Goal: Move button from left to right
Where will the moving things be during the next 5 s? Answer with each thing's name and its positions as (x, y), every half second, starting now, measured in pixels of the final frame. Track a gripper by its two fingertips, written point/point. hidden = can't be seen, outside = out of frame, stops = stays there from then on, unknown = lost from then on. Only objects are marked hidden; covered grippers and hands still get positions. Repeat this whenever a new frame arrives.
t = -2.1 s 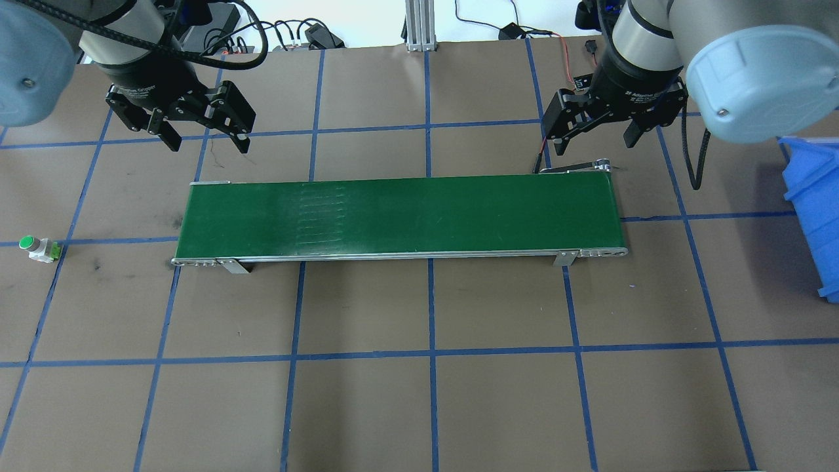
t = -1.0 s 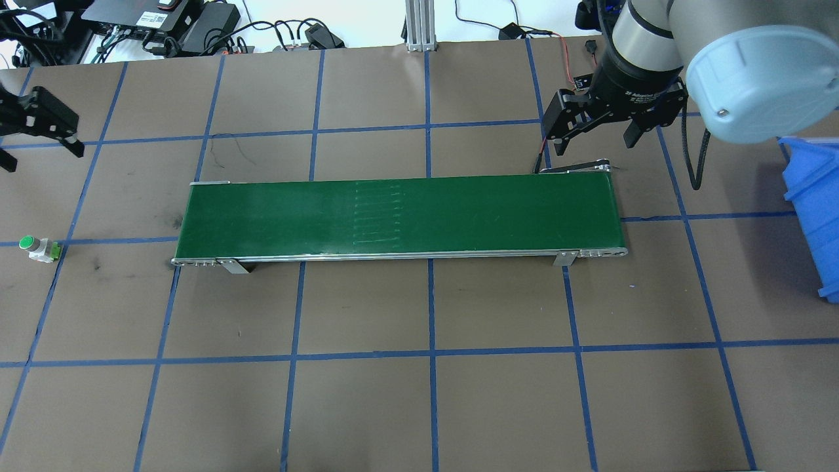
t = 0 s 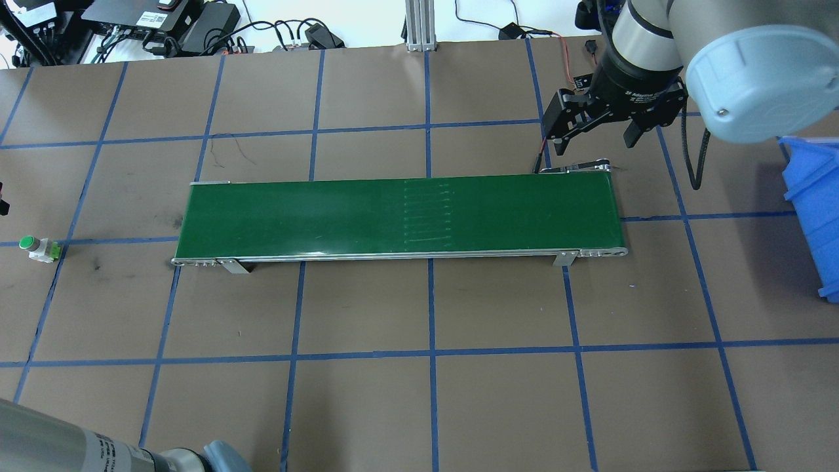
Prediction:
green push button with white body: (41, 248) (41, 248) (41, 248) (41, 248) (30, 237) (12, 217) (73, 161) (154, 172) (180, 200) (190, 209) (208, 209)
left gripper: (0, 235)/(5, 214) (0, 251)/(25, 231) (0, 258)/(45, 240) (10, 262)/(59, 248) (12, 250)/(50, 239) (4, 225)/(33, 219) (69, 167)/(94, 166) (147, 176)/(172, 177) (173, 203)/(196, 205) (180, 211)/(204, 213) (179, 206)/(218, 204)

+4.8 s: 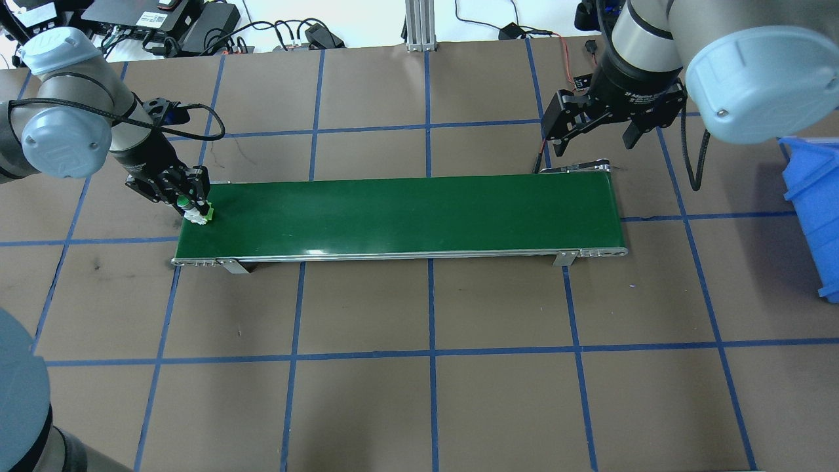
green push button with white body: (195, 211) (225, 207) (254, 207) (283, 206) (311, 205) (338, 205) (368, 204) (398, 202) (426, 202) (457, 201) (487, 201)
left gripper: (182, 212)/(207, 214) (175, 198)/(231, 193) (161, 195)/(228, 186) (157, 192)/(225, 183) (164, 190)/(233, 182) stops
right gripper: (558, 155)/(628, 147) (558, 156)/(628, 148) (558, 157)/(628, 149) (558, 157)/(628, 149) (553, 165)/(621, 158) (541, 175)/(602, 169) (539, 180)/(595, 177) (546, 184)/(598, 188) (543, 181)/(595, 193) (533, 183)/(585, 195) (509, 179)/(562, 192)

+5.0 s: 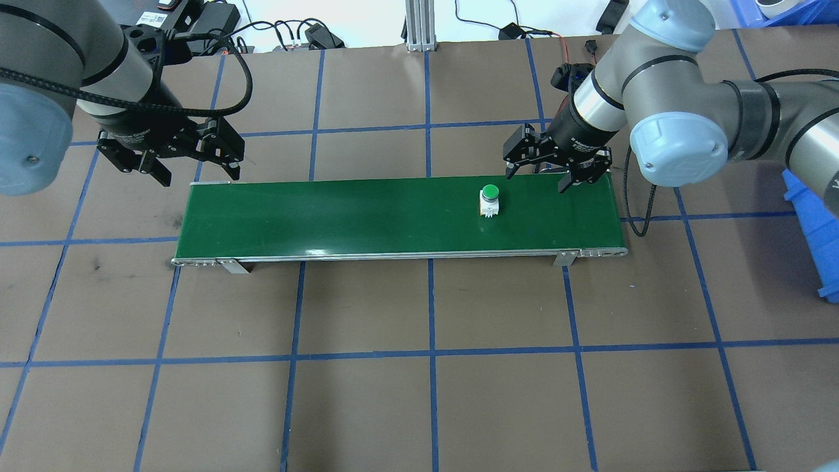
green push button with white body: (489, 201) (520, 199) (549, 198) (574, 192) (640, 164) (751, 140) hidden hidden hidden hidden hidden
right gripper: (507, 178)/(561, 191) (502, 180)/(554, 193) (527, 193)/(570, 195) (554, 192)/(589, 189) (622, 166)/(652, 159) (731, 144)/(759, 132) outside outside outside outside outside

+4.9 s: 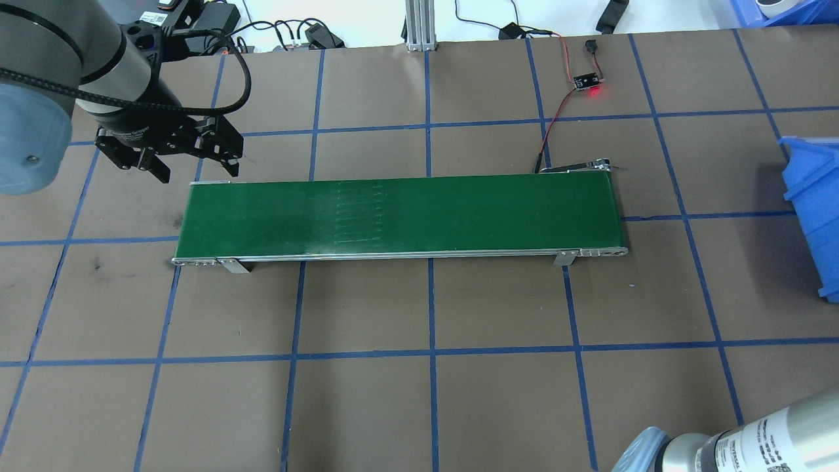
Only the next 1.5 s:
right gripper: outside outside (817, 96)/(837, 80) (709, 101)/(785, 87)

